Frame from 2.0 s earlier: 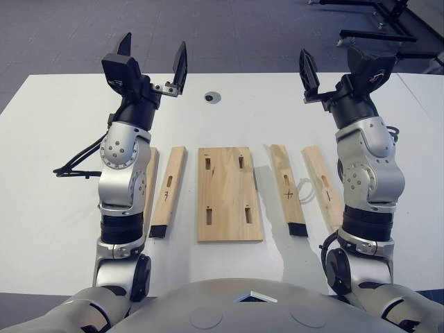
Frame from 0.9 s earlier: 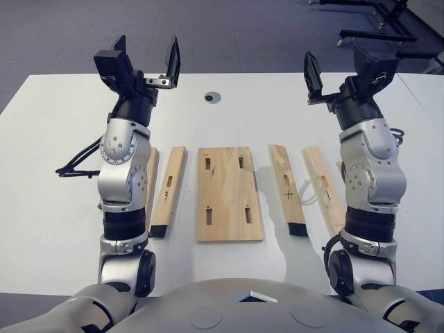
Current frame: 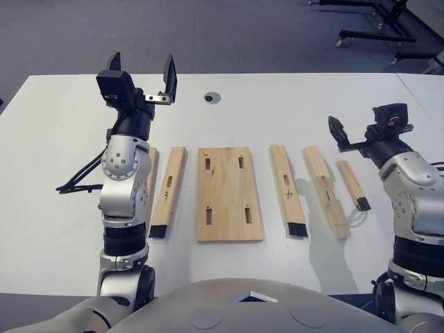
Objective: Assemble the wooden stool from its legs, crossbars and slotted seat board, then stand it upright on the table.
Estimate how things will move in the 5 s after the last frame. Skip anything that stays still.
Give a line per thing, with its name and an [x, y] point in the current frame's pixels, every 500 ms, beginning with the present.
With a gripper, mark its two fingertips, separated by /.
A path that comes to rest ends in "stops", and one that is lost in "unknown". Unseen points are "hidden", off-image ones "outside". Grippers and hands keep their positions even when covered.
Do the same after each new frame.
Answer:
short wooden crossbar with black tape: [353, 185] [353, 185] [353, 185] [353, 185] [353, 184] [343, 170] [291, 122] [239, 74] [232, 89] [233, 93] [234, 88]
left gripper: [119, 52]/[171, 55] [115, 57]/[169, 58] [119, 58]/[173, 59] [123, 60]/[175, 61] [122, 62]/[174, 62] [134, 60]/[180, 60] [175, 47]/[202, 42] [216, 33]/[223, 23] [223, 53]/[234, 37] [219, 60]/[227, 51] [218, 56]/[223, 50]
right gripper: [330, 117]/[374, 108] [336, 165]/[375, 160] [338, 184]/[371, 180] [342, 198]/[367, 196] [349, 197]/[364, 195] [340, 183]/[354, 181] [294, 141]/[307, 133] [248, 99]/[260, 86] [238, 110]/[249, 96] [239, 112]/[250, 100] [239, 111]/[252, 98]

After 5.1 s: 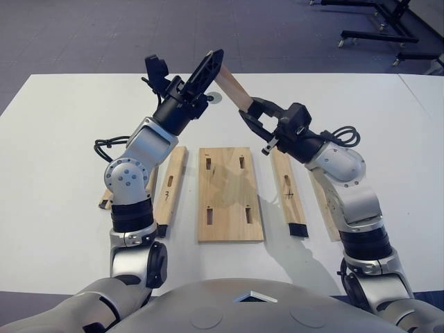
short wooden crossbar with black tape: [234, 87] [242, 87] [209, 91] [177, 95] [158, 114] [147, 144] [144, 158] [140, 162] [138, 165] stops
left gripper: [218, 55]/[222, 50] [224, 57]/[228, 53] [194, 62]/[203, 60] [163, 66]/[177, 67] [147, 88]/[161, 88] [140, 120]/[151, 120] [138, 136]/[148, 135] [133, 142]/[143, 142] [128, 146]/[138, 146] stops
right gripper: [239, 110]/[253, 98] [246, 111]/[261, 94] [268, 106]/[293, 91] [289, 101]/[325, 87] [294, 99]/[333, 84] [287, 99]/[325, 82] [290, 97]/[328, 82] [293, 98]/[331, 83] stops

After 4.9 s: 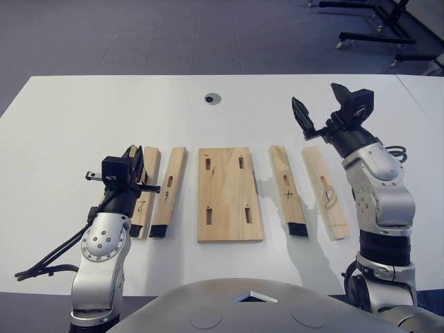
left gripper: [131, 146]/[141, 146] [132, 148]/[142, 148] [128, 147]/[138, 147] [129, 151]/[139, 150] [128, 152]/[138, 151] [129, 149]/[145, 150] [118, 102]/[144, 105] [125, 107]/[149, 110] [129, 116]/[152, 119] [120, 74]/[147, 76] [119, 145]/[148, 151]
right gripper: [293, 97]/[332, 83] [296, 99]/[336, 86] [296, 104]/[335, 91] [297, 105]/[335, 92] [296, 106]/[335, 92] [295, 106]/[334, 92] [292, 108]/[330, 95] [288, 110]/[326, 99] [284, 106]/[321, 95] [270, 127]/[303, 119] [281, 141]/[314, 139]

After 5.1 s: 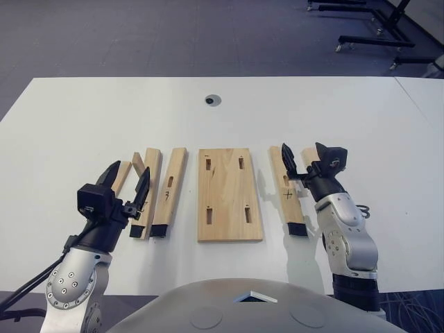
short wooden crossbar with black tape: [141, 170] [141, 170] [141, 170] [139, 170] [130, 169] [130, 165] [136, 149] [139, 115] [148, 79] [180, 34] [190, 45]
wooden leg marked 2: [146, 193] [146, 193] [146, 193] [145, 192] [140, 190] [142, 187] [148, 174] [151, 146] [166, 112] [228, 58] [237, 70]
left gripper: [119, 161]/[148, 167] [112, 189]/[150, 192] [117, 201]/[155, 203] [118, 206]/[150, 209] [124, 209]/[143, 209] [127, 207]/[147, 206] [133, 193]/[153, 192] [133, 164]/[154, 163] [144, 135]/[164, 134] [199, 109]/[205, 105] [204, 118]/[210, 115]
right gripper: [284, 144]/[316, 143] [280, 145]/[312, 144] [276, 145]/[307, 143] [276, 145]/[308, 143] [273, 147]/[306, 143] [277, 146]/[310, 141] [277, 141]/[311, 138] [276, 140]/[309, 136] [278, 124]/[305, 124] [297, 56]/[294, 67] [282, 49]/[277, 60]

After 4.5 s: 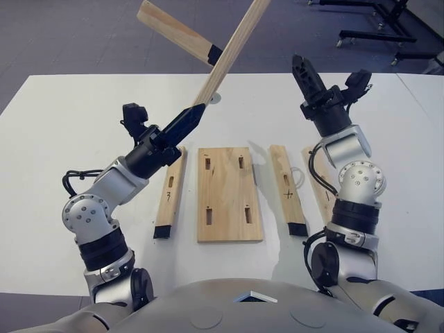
short wooden crossbar with black tape: [180, 34] [190, 45] [201, 57] [203, 62] [204, 65] [205, 69] [205, 69] [212, 64] [229, 67] [231, 95] [222, 112]
wooden leg marked 2: [228, 58] [237, 70] [245, 82] [248, 86] [249, 89] [250, 91] [253, 92] [257, 91] [270, 90] [276, 99] [266, 109]
left gripper: [199, 109]/[205, 105] [204, 118]/[210, 115] [209, 127]/[215, 125] [211, 132]/[216, 130] [211, 136]/[217, 135] [212, 139]/[217, 139] [210, 142]/[216, 140] [201, 144]/[207, 141] [178, 145]/[183, 139] [168, 148]/[173, 147] [182, 152]/[190, 157]
right gripper: [297, 56]/[294, 67] [282, 49]/[277, 60] [267, 42]/[261, 53] [264, 47]/[257, 56] [263, 56]/[257, 62] [263, 65]/[256, 69] [263, 67]/[257, 70] [270, 66]/[265, 68] [280, 70]/[280, 64] [273, 93]/[277, 75] [262, 108]/[263, 89]

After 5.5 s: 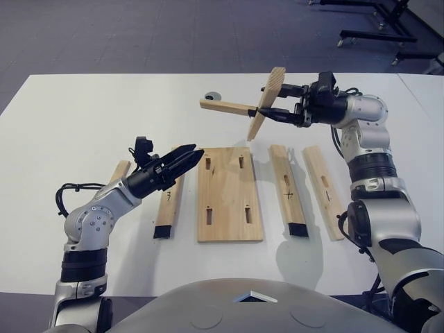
short wooden crossbar with black tape: [229, 108] [224, 107] [220, 107] [215, 107] [215, 122] [214, 126] [214, 130] [215, 130] [213, 135] [213, 138] [216, 138]
wooden leg marked 2: [266, 105] [262, 102] [257, 100] [253, 98] [250, 113] [250, 117] [250, 121] [250, 121] [248, 125] [249, 128] [253, 130]
slotted wooden seat board: [228, 194] [228, 194] [228, 194] [228, 194] [228, 194] [228, 194] [228, 194] [225, 193] [225, 199] [225, 203] [225, 203]
right gripper: [258, 110]/[262, 89] [255, 105]/[256, 86] [251, 100]/[251, 82] [248, 94]/[246, 78] [246, 109]/[244, 92] [246, 112]/[243, 96] [246, 116]/[243, 101] [247, 117]/[244, 101] [245, 120]/[242, 106] [246, 123]/[242, 109] [251, 126]/[248, 112]

